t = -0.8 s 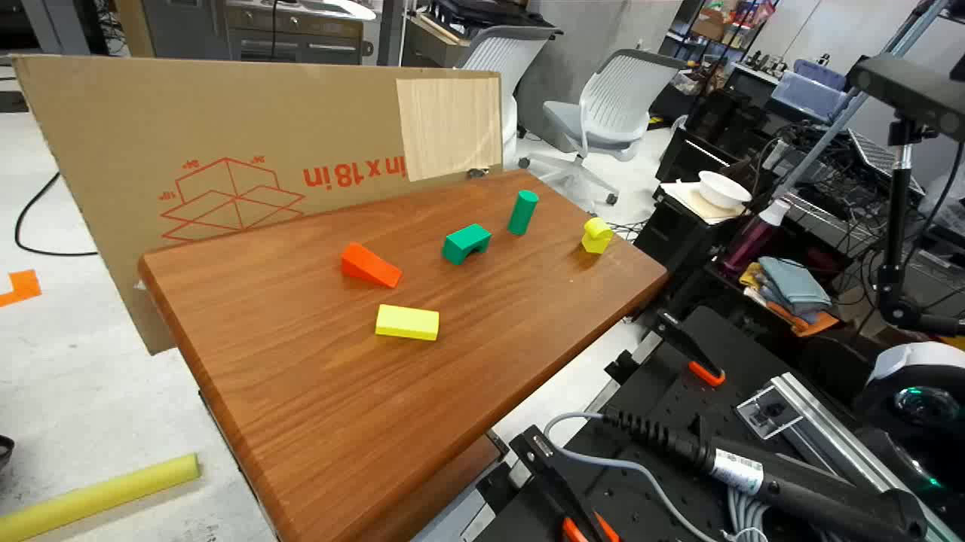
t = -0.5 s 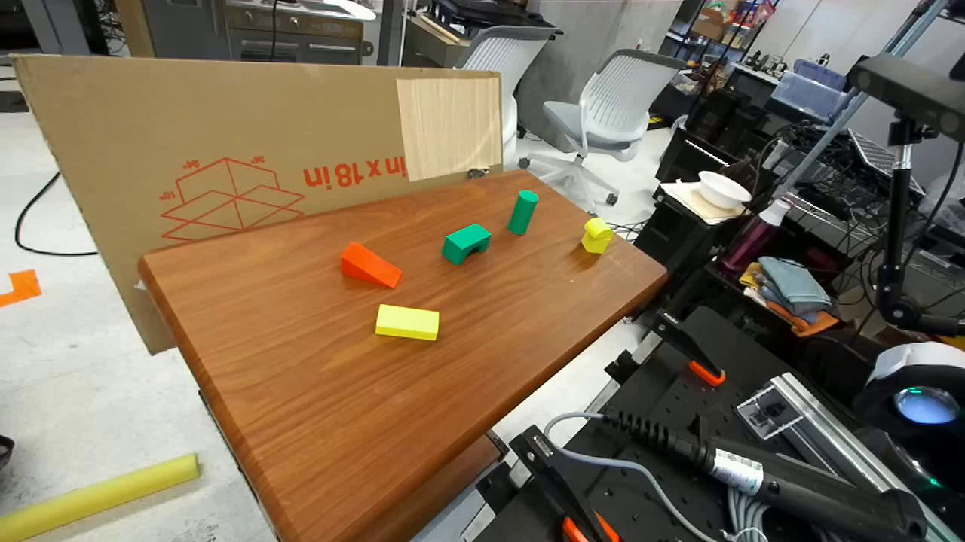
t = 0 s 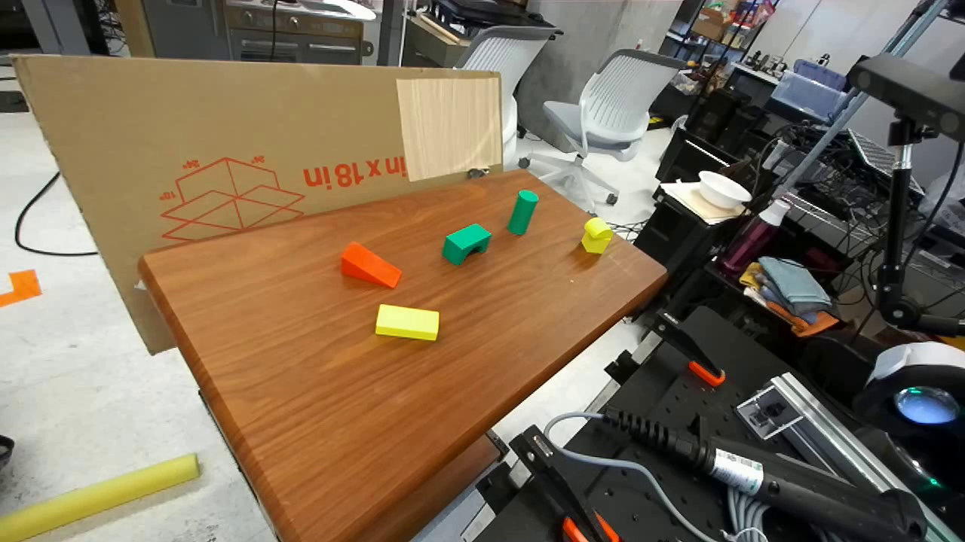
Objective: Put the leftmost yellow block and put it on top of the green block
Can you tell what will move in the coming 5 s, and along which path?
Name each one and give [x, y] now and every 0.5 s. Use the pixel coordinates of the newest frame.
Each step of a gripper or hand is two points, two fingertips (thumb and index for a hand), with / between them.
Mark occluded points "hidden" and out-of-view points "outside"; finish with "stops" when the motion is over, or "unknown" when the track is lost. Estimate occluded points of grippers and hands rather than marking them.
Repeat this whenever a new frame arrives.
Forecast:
yellow rectangular block: [407, 322] [407, 322] [407, 322] [407, 322] [407, 322] [407, 322] [407, 322] [407, 322] [404, 322] [406, 305] [436, 265]
human hand: outside outside outside [937, 214]/[910, 231] [896, 235]/[861, 256] [875, 262]/[833, 285] [874, 284]/[830, 306] [867, 293]/[823, 313] [895, 285]/[849, 299] [934, 261]/[891, 268] [931, 242]/[895, 251]
gripper: outside outside [896, 44]/outside [684, 125]/[627, 106] [542, 209]/[492, 238] [465, 225]/[420, 266] [426, 278]/[400, 333] [417, 300]/[410, 358] [403, 311]/[402, 336] [395, 306]/[393, 328] [433, 249]/[436, 269]

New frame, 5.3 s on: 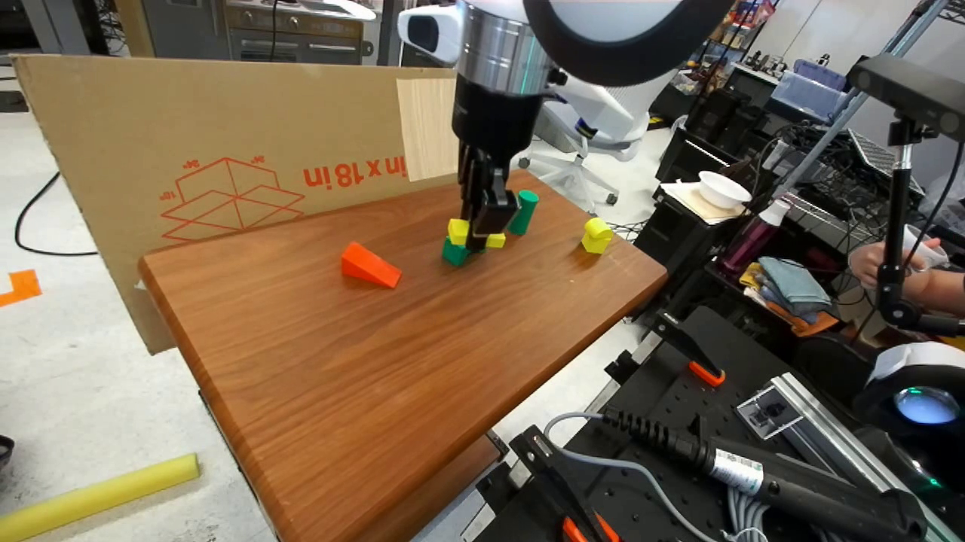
yellow rectangular block: [477, 235] [478, 230] [480, 225] [474, 224] [460, 227] [457, 219] [457, 214] [464, 220] [470, 227] stops
human hand: [896, 245]/[859, 260] [882, 250]/[845, 262] [868, 254]/[831, 264] [858, 257]/[820, 265] [860, 249]/[820, 258] [867, 244]/[827, 253] [871, 248]/[832, 258] [872, 248]/[836, 260] [872, 249]/[838, 261] [871, 247]/[837, 259] outside
gripper: [469, 227]/[474, 245] [498, 220]/[511, 235] [484, 220]/[501, 234] [461, 217]/[479, 230] [450, 231]/[467, 245] [447, 209]/[462, 223] [448, 212]/[463, 227] [454, 215]/[468, 229] [463, 226]/[477, 240] [459, 218]/[484, 245] [471, 194]/[499, 236]

